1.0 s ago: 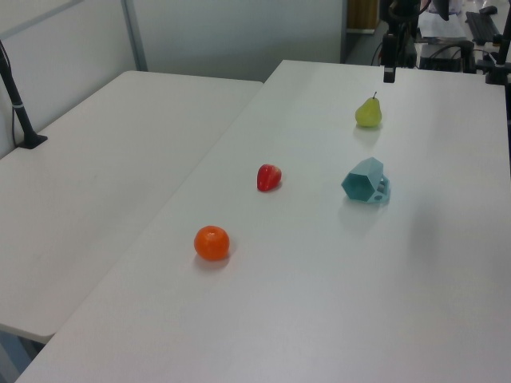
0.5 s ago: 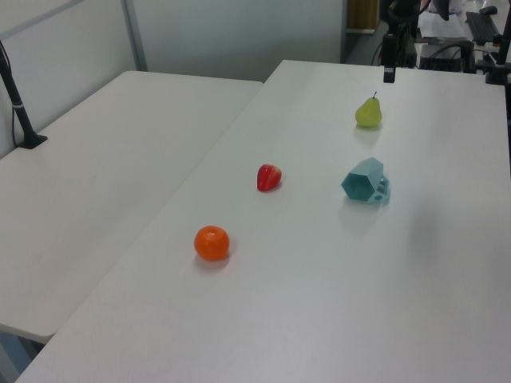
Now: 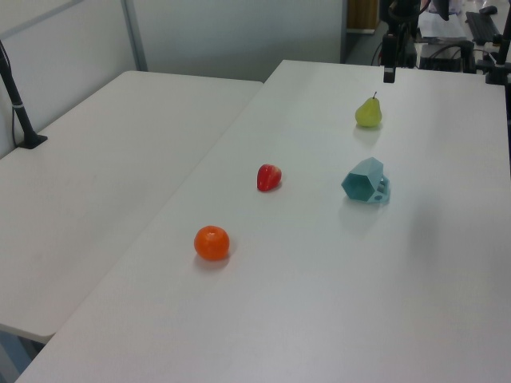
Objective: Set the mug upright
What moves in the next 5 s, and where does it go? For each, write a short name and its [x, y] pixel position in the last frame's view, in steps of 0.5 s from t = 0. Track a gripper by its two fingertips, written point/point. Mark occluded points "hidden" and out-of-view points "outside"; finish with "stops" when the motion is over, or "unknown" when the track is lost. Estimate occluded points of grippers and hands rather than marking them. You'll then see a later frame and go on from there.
teal hexagonal mug: [366, 181] [366, 181] [366, 181] [366, 181] [366, 184] [366, 185] [369, 177] [369, 165] [370, 152] [352, 161] [349, 185]
gripper: [399, 65]/[389, 82] [391, 72]/[386, 98] [376, 104]/[372, 137] [368, 142]/[366, 178] [366, 154]/[364, 190] [371, 148]/[368, 179] [372, 162]/[371, 174] [371, 157]/[371, 161] [376, 140]/[374, 144] [354, 149]/[353, 152] [345, 176]/[345, 178]

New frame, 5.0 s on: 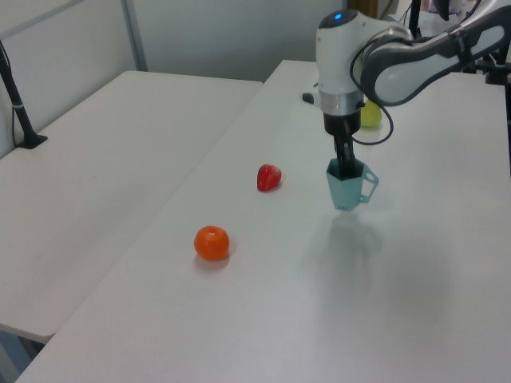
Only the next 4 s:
teal hexagonal mug: [350, 184] [342, 198] [337, 206] stops
gripper: [345, 174]/[346, 176] [333, 193]/[334, 195] [330, 197]/[332, 200] [327, 190]/[331, 198] [337, 143]/[340, 159] [370, 80]/[372, 93] [389, 58]/[385, 73] [394, 48]/[385, 63] [396, 45]/[387, 60]

